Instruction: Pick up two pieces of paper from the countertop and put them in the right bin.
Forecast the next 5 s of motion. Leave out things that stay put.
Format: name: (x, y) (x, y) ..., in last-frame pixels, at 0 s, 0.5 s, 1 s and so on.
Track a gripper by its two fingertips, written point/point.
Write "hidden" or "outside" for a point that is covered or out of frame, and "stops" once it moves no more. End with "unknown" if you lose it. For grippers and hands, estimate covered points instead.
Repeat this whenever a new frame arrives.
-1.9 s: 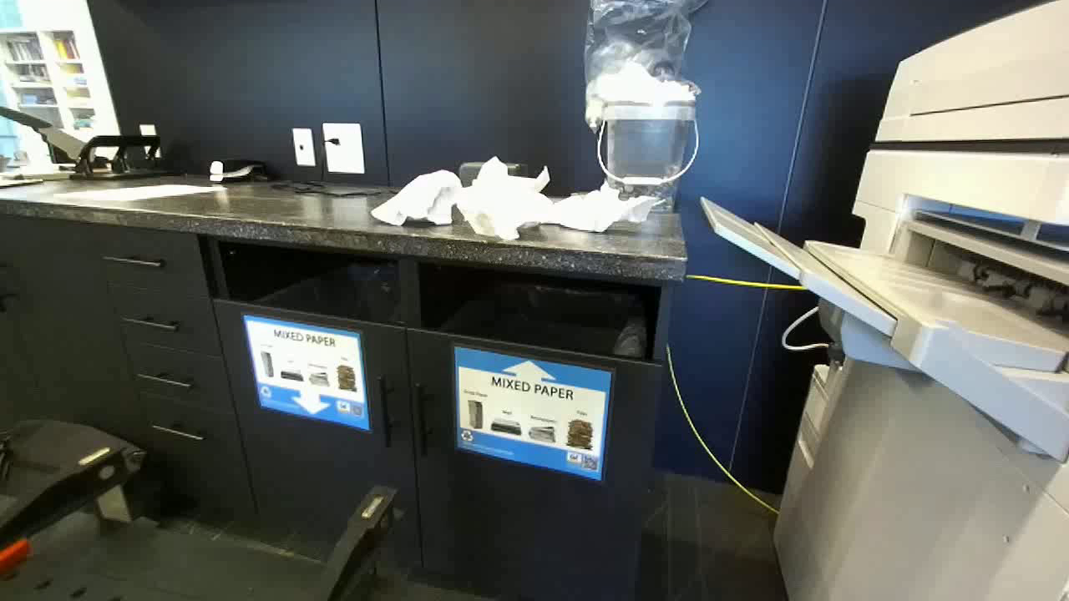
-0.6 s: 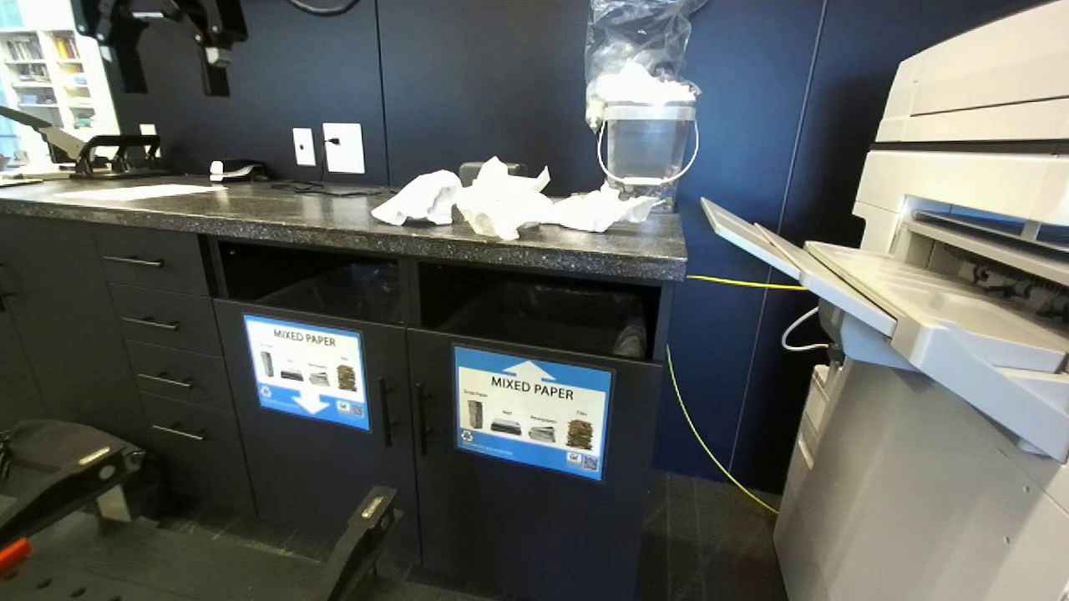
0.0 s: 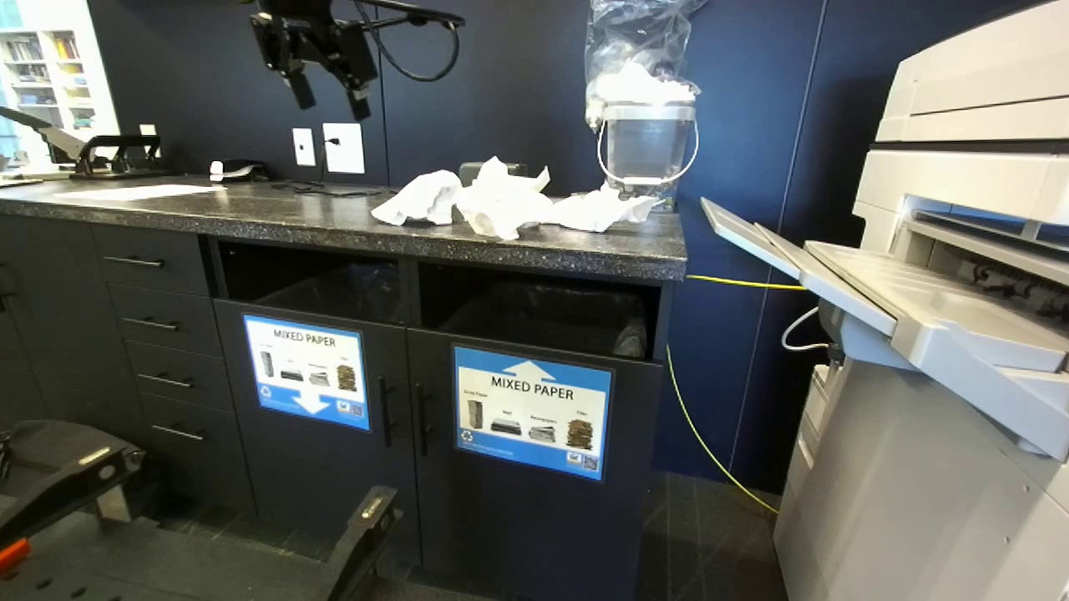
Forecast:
crumpled white paper: (503, 209) (503, 209) (503, 209) (503, 209) (504, 209) (506, 210) (511, 210) (516, 212) (512, 209) (513, 209) (527, 223)
gripper: (365, 116)/(313, 107) (445, 156)/(395, 151) (462, 193)/(413, 188) (501, 184)/(454, 191) (501, 195)/(453, 204) (511, 216)/(464, 221) (518, 216)/(472, 220) (520, 225)/(477, 228) (509, 226)/(490, 227) (503, 229)/(501, 230) (521, 241)/(517, 242)

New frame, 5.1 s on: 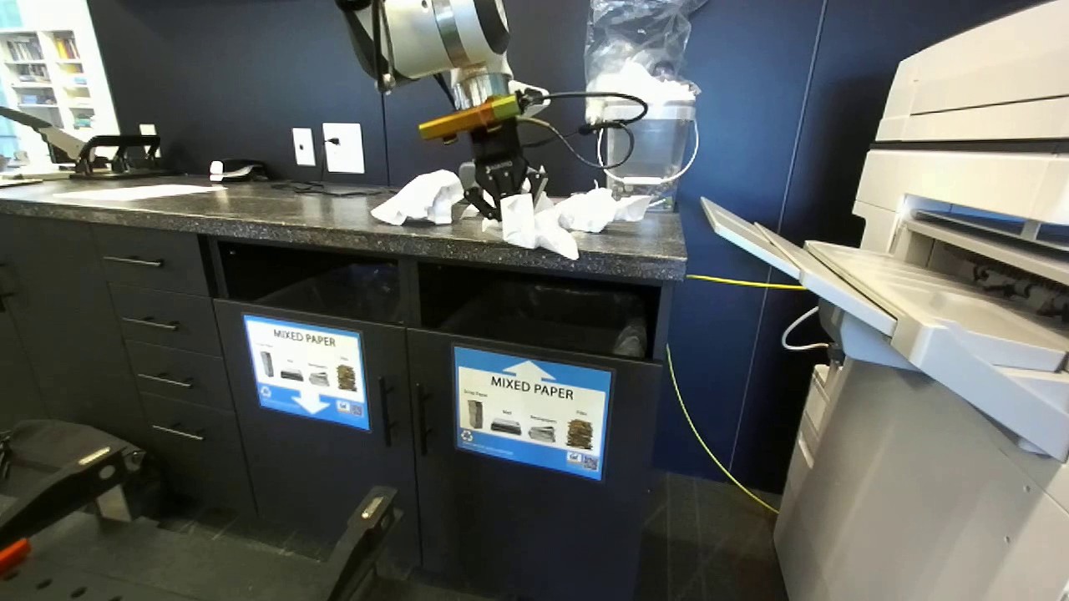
crumpled white paper: (529, 225) (503, 232) (453, 243) (407, 272) (391, 318) (383, 323) (396, 332) (426, 341) (450, 323) (471, 308) (486, 302)
gripper: (522, 243)/(518, 244) (499, 251)/(495, 252) (436, 255)/(431, 254) (390, 283)/(384, 281) (371, 334)/(366, 333) (354, 352)/(348, 351) (372, 351)/(367, 350) (409, 382)/(405, 381) (434, 343)/(430, 343) (459, 321)/(456, 320) (479, 309)/(476, 307)

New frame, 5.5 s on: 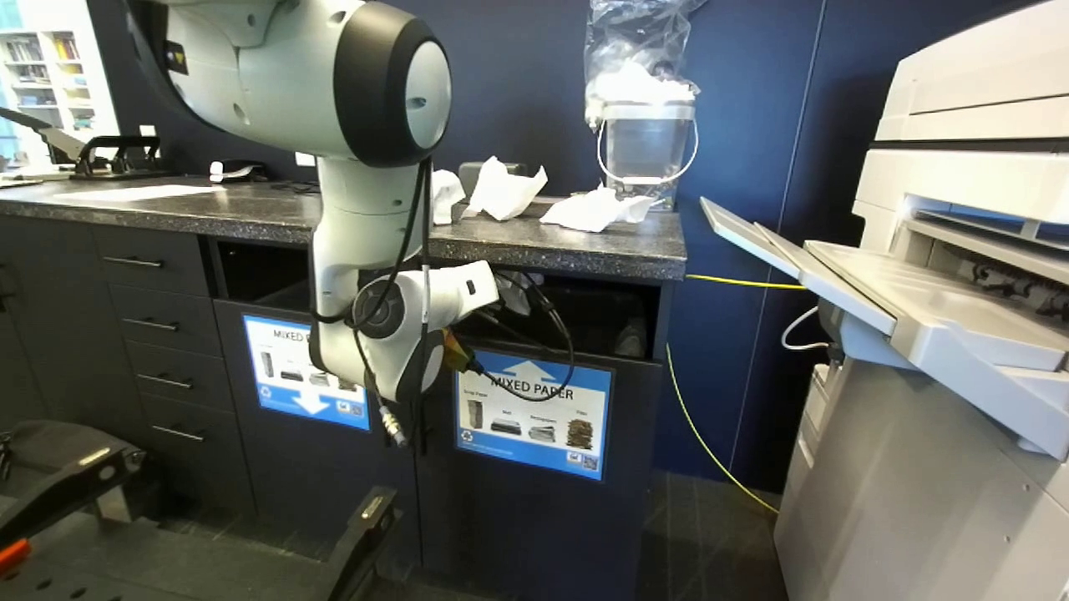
gripper: (490, 288)/(487, 287) (488, 283)/(486, 282) (492, 296)/(472, 287) (496, 314)/(459, 296) (480, 326)/(442, 308) (489, 312)/(453, 293) (492, 305)/(458, 284) (500, 329)/(463, 316) (503, 329)/(464, 318) (496, 317)/(457, 307) (479, 300)/(437, 292)

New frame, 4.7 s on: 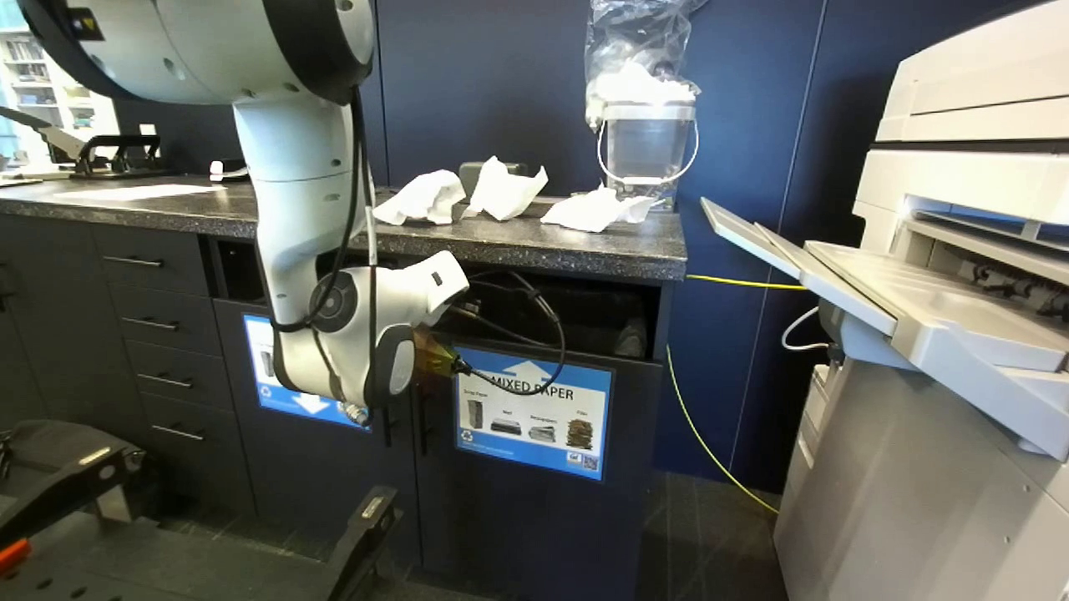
gripper: (489, 305)/(449, 295) (466, 303)/(423, 298) (450, 259)/(404, 259) (420, 205)/(371, 205) (396, 213)/(348, 206) (391, 190)/(348, 186) (415, 160)/(376, 168) (408, 164)/(375, 178) (436, 177)/(407, 194) (441, 196)/(410, 212) (446, 210)/(414, 220)

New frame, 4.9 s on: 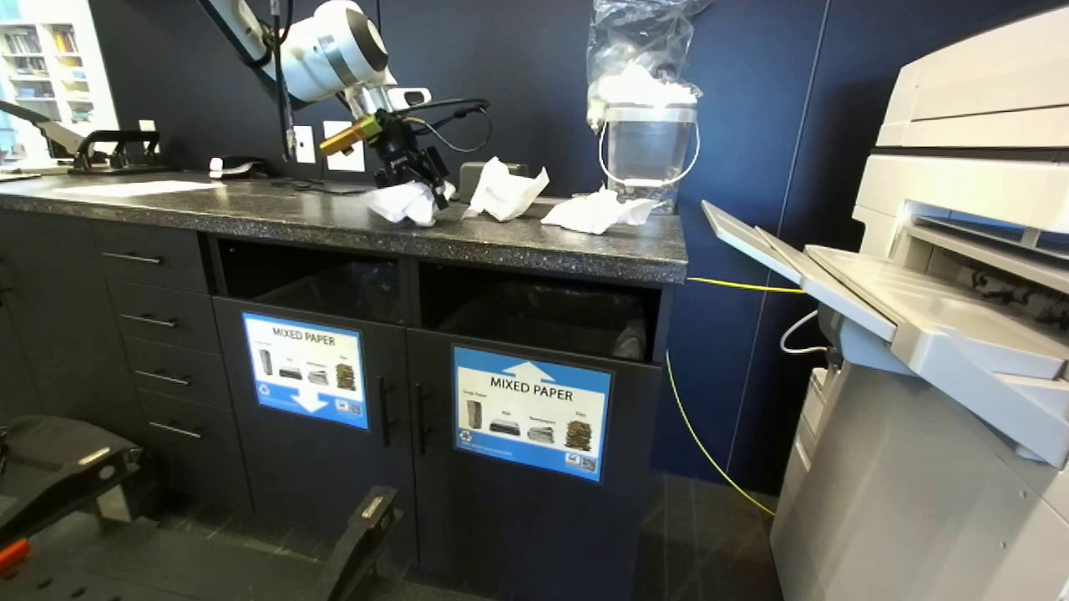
crumpled white paper: (409, 202) (408, 204) (406, 207) (422, 206) (441, 194) (435, 168) (407, 151) (348, 180) (298, 242) (286, 286) (312, 306)
gripper: (445, 207)/(412, 218) (447, 214)/(414, 222) (445, 221)/(423, 225) (456, 227)/(452, 228) (476, 223)/(474, 224) (476, 194)/(473, 195) (453, 191)/(449, 192) (402, 219)/(398, 219) (347, 291)/(342, 290) (354, 299)/(350, 298) (355, 298)/(352, 297)

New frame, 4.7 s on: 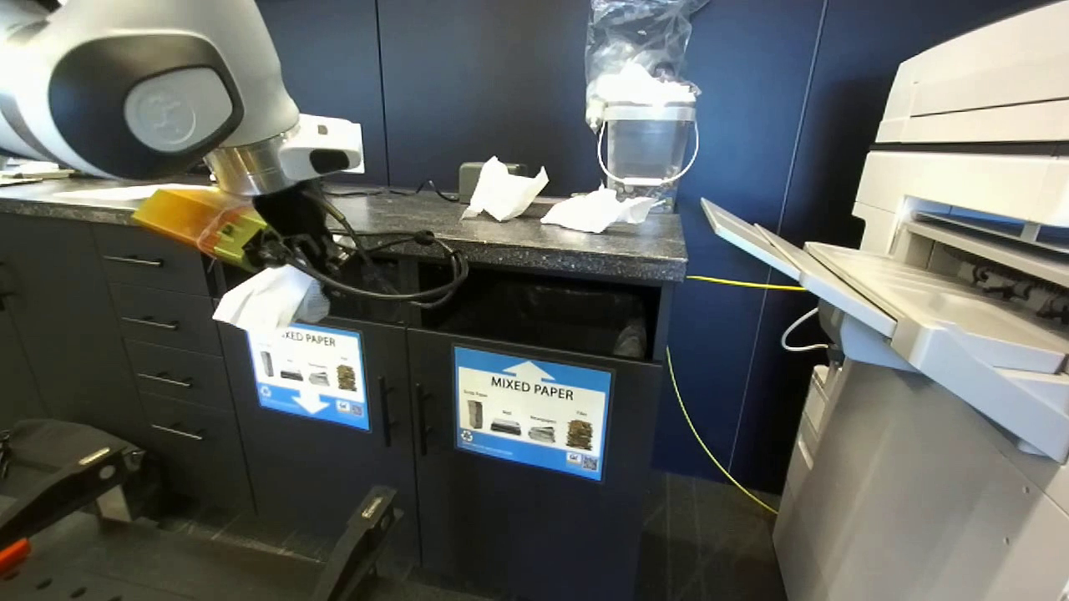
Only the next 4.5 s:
crumpled white paper: (276, 300) (343, 311) (379, 340) (413, 366) (438, 347) (446, 319) (454, 302) (465, 307) stops
gripper: (332, 300)/(329, 298) (388, 305)/(385, 303) (438, 335)/(436, 334) (456, 349)/(453, 348) (467, 346)/(465, 344) (473, 305)/(471, 304) (477, 294)/(475, 292) (490, 302)/(488, 300) stops

